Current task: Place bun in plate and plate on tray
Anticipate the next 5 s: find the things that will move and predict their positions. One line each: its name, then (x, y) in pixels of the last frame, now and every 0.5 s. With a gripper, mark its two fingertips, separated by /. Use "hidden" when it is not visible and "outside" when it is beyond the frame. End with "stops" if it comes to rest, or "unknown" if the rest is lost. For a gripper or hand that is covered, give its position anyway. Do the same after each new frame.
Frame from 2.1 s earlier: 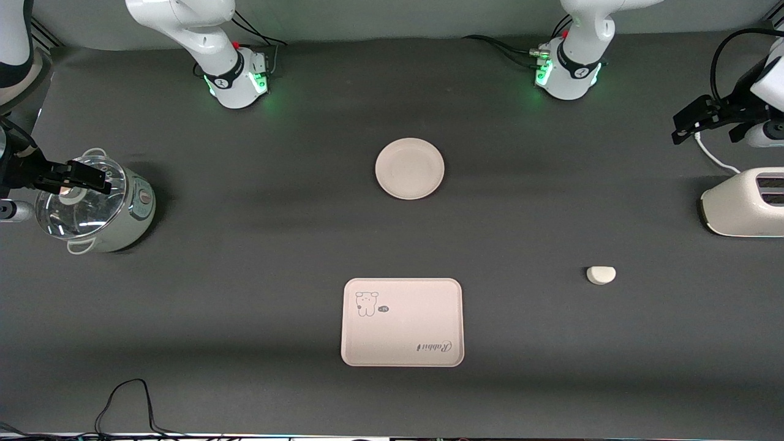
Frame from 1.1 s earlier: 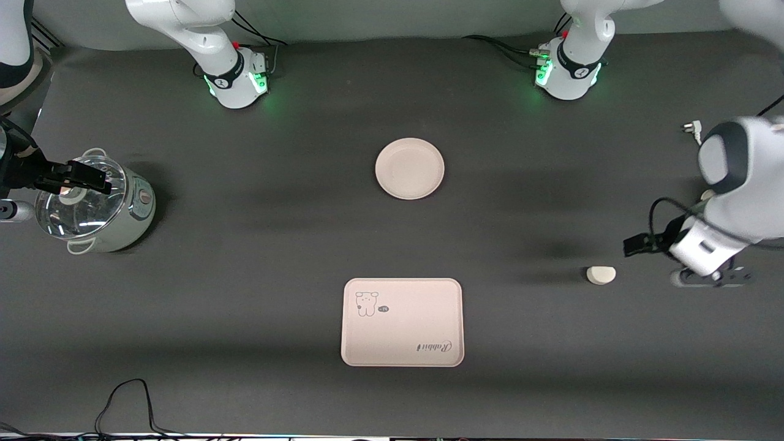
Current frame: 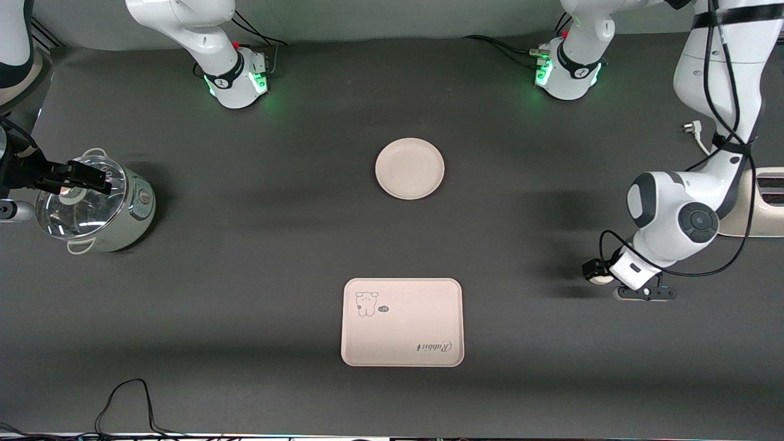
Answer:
small white bun: (600, 274) (600, 274) (600, 274) (596, 227) (517, 175) (474, 177) (431, 179) (407, 180) stops
robot's left gripper: (588, 277)/(621, 278) (591, 277)/(611, 277) (597, 277)/(611, 278) (596, 226)/(613, 225) (511, 176)/(528, 173) (414, 168)/(429, 166) (406, 177)/(420, 175) (402, 181)/(424, 177) (400, 185)/(430, 178) (437, 219)/(469, 207) (535, 239)/(571, 222)
robot's right gripper: (62, 189)/(108, 190) (62, 189)/(108, 190) (62, 189)/(108, 190) (62, 189)/(108, 190) (63, 189)/(108, 190) (63, 189)/(109, 190) (63, 189)/(109, 190) (63, 189)/(109, 190) (64, 189)/(110, 189) (76, 189)/(121, 189) (163, 172)/(206, 172)

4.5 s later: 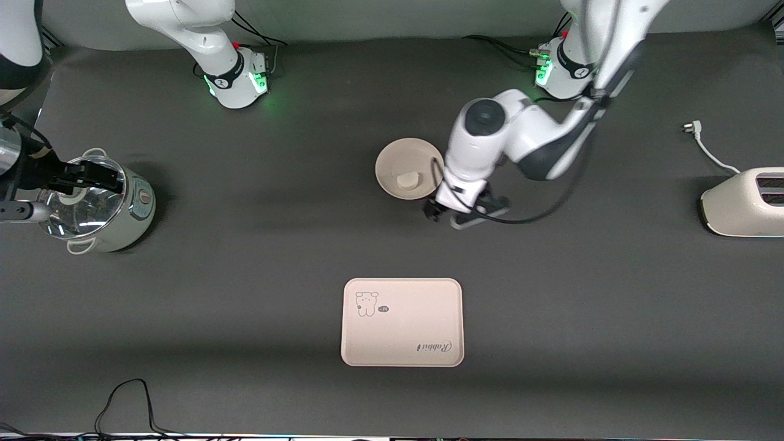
robot's left gripper: (437, 219)/(469, 207) (535, 239)/(571, 222) (587, 237)/(625, 220) (684, 223)/(728, 213) (703, 214)/(750, 207) (705, 199)/(756, 193) (688, 179)/(738, 174) (681, 175)/(729, 171) (662, 179)/(710, 176) stops
robot's right gripper: (76, 189)/(121, 189) (163, 172)/(206, 172) (293, 124)/(337, 123) (325, 114)/(367, 107) (338, 137)/(374, 131) (347, 160)/(378, 155) (357, 181)/(386, 176) (360, 178)/(389, 173) (361, 174)/(389, 170) (367, 174)/(383, 172) (375, 174)/(378, 174)

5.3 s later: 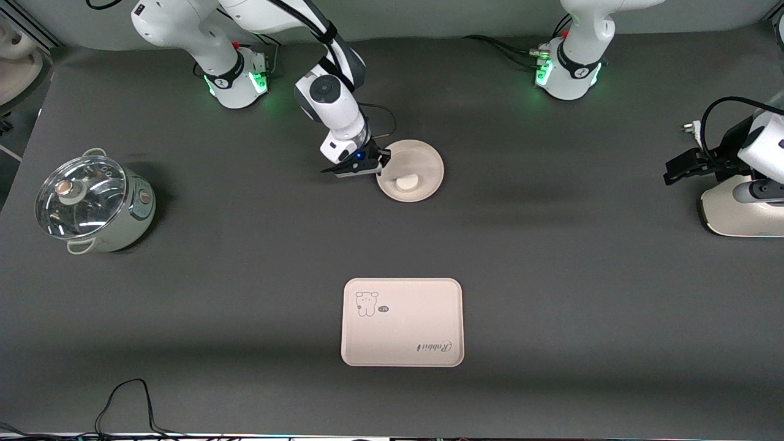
small white bun: (407, 183) (406, 185) (410, 182) (409, 225) (412, 296) (413, 324) (410, 327) stops
round white plate: (409, 170) (408, 173) (413, 170) (413, 213) (418, 281) (420, 308) (417, 312) stops
robot's right gripper: (377, 174)/(378, 174) (374, 174)/(375, 173) (378, 167)/(380, 166) (372, 209)/(374, 209) (379, 278)/(380, 278) (382, 306)/(383, 306) (380, 304)/(381, 305) (375, 308)/(380, 309) (360, 302)/(388, 307) (294, 270)/(332, 277) (165, 219)/(207, 221)

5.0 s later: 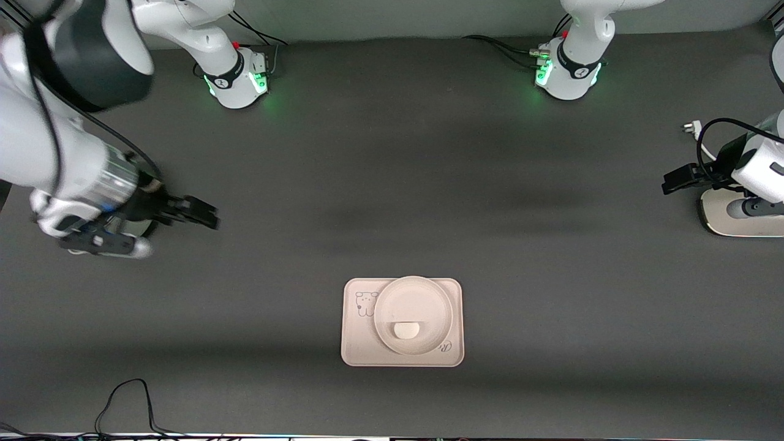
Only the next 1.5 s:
robot's right gripper: (174, 221)/(216, 225) (103, 209)/(149, 208) (66, 207)/(113, 205) (65, 203)/(112, 201)

